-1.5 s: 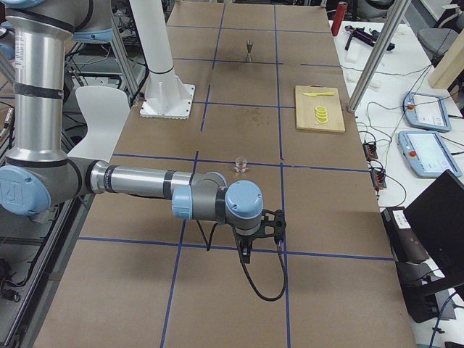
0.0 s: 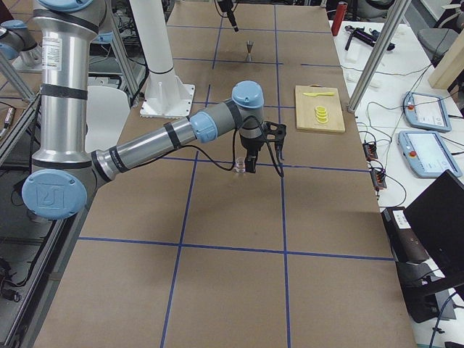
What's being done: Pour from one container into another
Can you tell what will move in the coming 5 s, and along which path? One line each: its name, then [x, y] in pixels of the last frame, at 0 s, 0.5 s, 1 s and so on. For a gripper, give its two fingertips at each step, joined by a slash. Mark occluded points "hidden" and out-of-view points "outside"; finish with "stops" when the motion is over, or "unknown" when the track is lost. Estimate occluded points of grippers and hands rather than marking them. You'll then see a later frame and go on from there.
steel jigger: [249, 51] [249, 51] [249, 51] [249, 51] [249, 51] [250, 51] [251, 49] [252, 47] [255, 42] stops
robot's left gripper: [235, 30]/[236, 35] [231, 41]/[233, 48] [237, 50]/[241, 57] [242, 51]/[245, 59] [245, 52]/[249, 60] [248, 51]/[251, 58] [251, 53]/[253, 58] [254, 52]/[255, 54] [258, 47]/[259, 49] stops
robot's right gripper: [257, 151]/[253, 172] [253, 138]/[249, 157] [248, 133]/[244, 153] [244, 133]/[240, 151] [241, 129]/[236, 147] [237, 130]/[233, 147] [237, 131]/[232, 148] [236, 130]/[231, 148] [232, 133]/[228, 149] [230, 136]/[227, 153] [233, 145]/[231, 161]

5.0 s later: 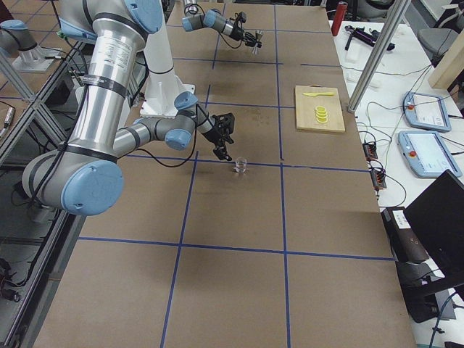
small clear glass cup: [241, 165] [241, 165] [241, 165] [241, 165] [241, 165] [241, 165] [241, 165] [241, 165] [242, 165] [244, 162] [251, 152]
robot's left gripper: [260, 48]/[260, 50] [260, 50]/[260, 51] [260, 51]/[260, 52] [260, 51]/[260, 52] [260, 51]/[260, 53] [260, 52]/[260, 53] [261, 52]/[261, 54] [261, 52]/[261, 54] [261, 52]/[261, 54] [261, 53]/[261, 54] [260, 58]/[260, 60]
robot's right gripper: [233, 144]/[231, 160] [232, 148]/[231, 163] [231, 156]/[231, 170] [232, 162]/[234, 176] [234, 162]/[236, 176] [240, 160]/[241, 174] [243, 158]/[244, 172] [244, 159]/[246, 173] [245, 161]/[246, 172] [248, 161]/[250, 169] [255, 152]/[257, 159]

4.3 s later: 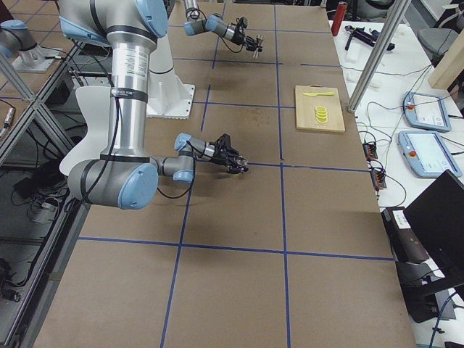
small clear glass cup: [242, 165] [247, 159] [256, 141] [263, 117] [265, 98] [264, 90] [263, 88] [262, 88] stops
steel jigger: [257, 46] [257, 48] [256, 58] [254, 68] [250, 77] [245, 86] [246, 90] stops
robot's left gripper: [261, 52]/[261, 54] [260, 53]/[261, 55] [260, 65]/[260, 67] [256, 75]/[255, 77] [250, 85]/[248, 86] [247, 92]/[245, 94] [249, 98]/[247, 100] stops
robot's right gripper: [247, 162]/[248, 170] [253, 158]/[254, 166] [260, 140]/[263, 146] [267, 117]/[271, 122] [266, 93]/[272, 97] [264, 89]/[271, 92] [264, 88]/[270, 91] [262, 88]/[268, 91] stops

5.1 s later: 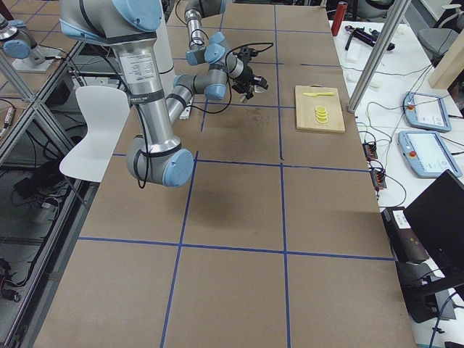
robot's right gripper: [260, 87]/[267, 88] [261, 86]/[269, 87] [263, 85]/[270, 85] [262, 85]/[269, 84] [261, 85]/[269, 83] [261, 85]/[269, 82] [260, 84]/[267, 81] stops

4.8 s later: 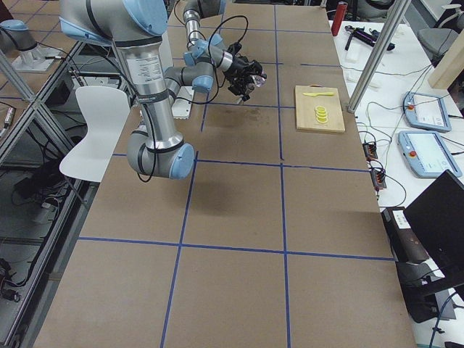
small clear glass cup: [258, 80] [257, 79] [256, 78] [256, 77] [256, 77] [257, 82] [259, 91] [259, 101] [259, 113] [259, 125] [259, 134]
steel jigger: [245, 94] [245, 94] [245, 94] [245, 94] [245, 93] [245, 93] [247, 89] [252, 80] [257, 66] [262, 53] [265, 42]
robot's left gripper: [247, 102]/[245, 104] [247, 102]/[245, 104] [247, 102]/[245, 103] [247, 102]/[245, 103] [248, 101]/[245, 103] [248, 100]/[246, 102] [249, 99]/[246, 100] [251, 91]/[249, 92] [262, 75]/[261, 76] [268, 57]/[268, 58] [268, 45]/[269, 46]
robot's right gripper: [260, 84]/[266, 78] [259, 83]/[265, 77] [258, 80]/[264, 75] [258, 80]/[264, 76] [258, 78]/[264, 76] [260, 83]/[265, 84] [262, 87]/[267, 91] [263, 99]/[266, 106] [264, 109]/[266, 117] [265, 128]/[266, 136] [265, 135]/[266, 143]

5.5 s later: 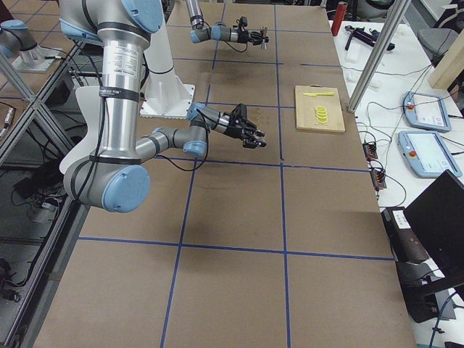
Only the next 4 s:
small clear glass cup: [259, 138] [259, 142] [259, 146] [258, 149] [258, 152] [257, 153] stops
steel jigger: [264, 38] [262, 43] [260, 46] [259, 48] [258, 49] stops
robot's left gripper: [267, 42]/[268, 44] [265, 46]/[266, 48] [262, 52]/[263, 54] [261, 54]/[261, 55] [261, 54]/[261, 56] [261, 54]/[261, 57] [260, 54]/[261, 58] [259, 52]/[259, 60] [254, 50]/[253, 59]
robot's right gripper: [265, 138]/[266, 146] [265, 138]/[266, 146] [265, 147]/[265, 154] [264, 153]/[264, 161] stops

